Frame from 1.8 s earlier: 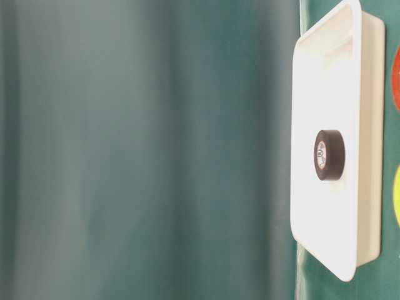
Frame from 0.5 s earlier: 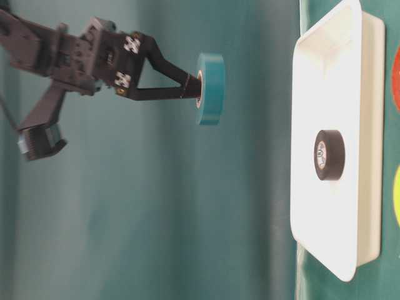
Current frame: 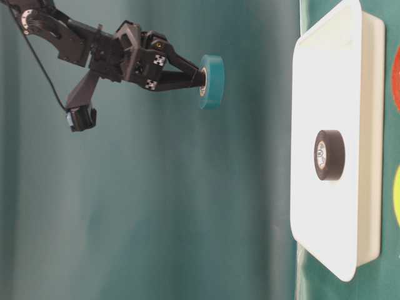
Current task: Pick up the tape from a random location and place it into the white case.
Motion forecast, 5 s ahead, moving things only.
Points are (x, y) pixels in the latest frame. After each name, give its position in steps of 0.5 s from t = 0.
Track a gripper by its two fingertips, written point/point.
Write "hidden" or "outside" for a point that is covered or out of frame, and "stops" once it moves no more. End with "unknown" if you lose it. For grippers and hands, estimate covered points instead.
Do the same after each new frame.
teal tape roll: (212, 82) (216, 86) (219, 84) (219, 83) (235, 77) (290, 76) (326, 78) (334, 76) stops
robot's right gripper: (207, 87)/(205, 81) (212, 90)/(210, 83) (215, 88)/(212, 81) (215, 88)/(212, 81) (220, 85)/(217, 79) (293, 81)/(287, 74) (323, 87)/(317, 81) (330, 90)/(312, 73) (320, 89)/(301, 71) (233, 82)/(222, 65) (236, 112)/(224, 100)

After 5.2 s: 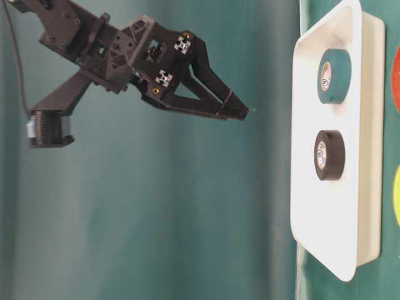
robot's left gripper: outside outside outside outside outside outside outside (202, 290)/outside (183, 164)/(180, 169) (173, 96)/(170, 84) (175, 83)/(173, 66)
robot's right gripper: (243, 122)/(228, 114) (222, 80)/(210, 82) outside outside outside outside outside outside stops

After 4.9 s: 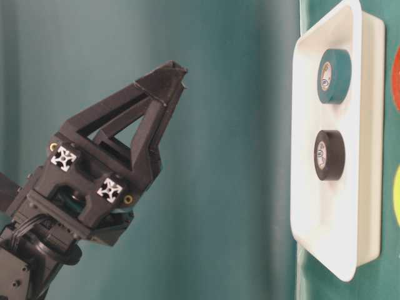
robot's left gripper: (175, 83)/(173, 66) (202, 76)/(206, 56) (213, 71)/(222, 52) (211, 67)/(222, 52) (209, 57)/(240, 87) (209, 57)/(243, 95) (210, 56)/(243, 93) (273, 52)/(322, 89) (365, 59)/outside outside outside

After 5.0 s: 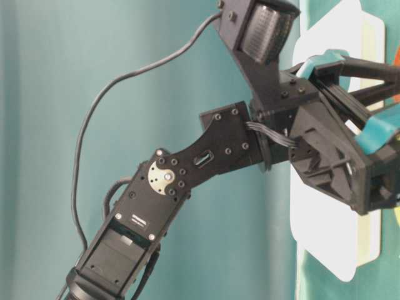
red tape roll: (399, 79) (399, 81) (367, 81) (294, 78) (221, 75) (187, 77) (159, 81) (155, 81) (155, 82) (158, 97) (163, 116)
robot's left gripper: outside outside outside (371, 88)/(387, 99) (222, 79)/(231, 89) (148, 84)/(153, 95) (149, 87)/(154, 98) (149, 87)/(155, 98) (149, 87)/(154, 98) (149, 98)/(153, 105) (158, 116)/(162, 121)

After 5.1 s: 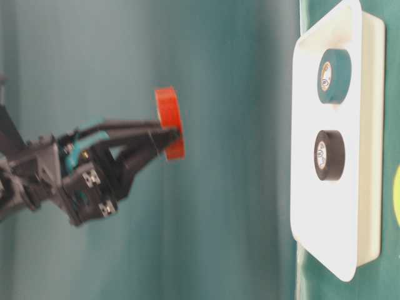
red tape roll: (170, 123) (187, 188) (185, 189) (185, 189) (191, 191) (231, 195) (290, 200) (332, 206) (343, 211) stops
robot's left gripper: (164, 126)/(168, 131) (186, 188)/(191, 193) (183, 189)/(188, 194) (183, 189)/(188, 194) (183, 189)/(188, 194) (251, 193)/(258, 199) (323, 200)/(332, 206) (331, 207)/(340, 213) (314, 195)/(349, 216) (253, 191)/(280, 213) (206, 197)/(227, 218)

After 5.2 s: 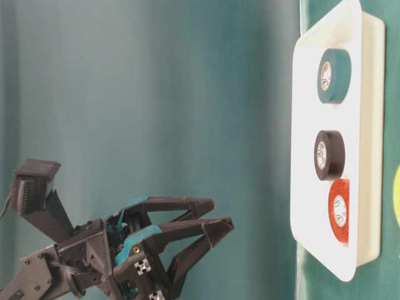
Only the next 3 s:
robot's left gripper: (209, 198)/(230, 221) (215, 206)/(236, 235) (176, 225)/(191, 252) (141, 259)/(150, 288) (155, 278)/outside (153, 278)/outside (133, 299)/outside
robot's right gripper: outside outside outside outside outside outside (172, 2)/(175, 18)

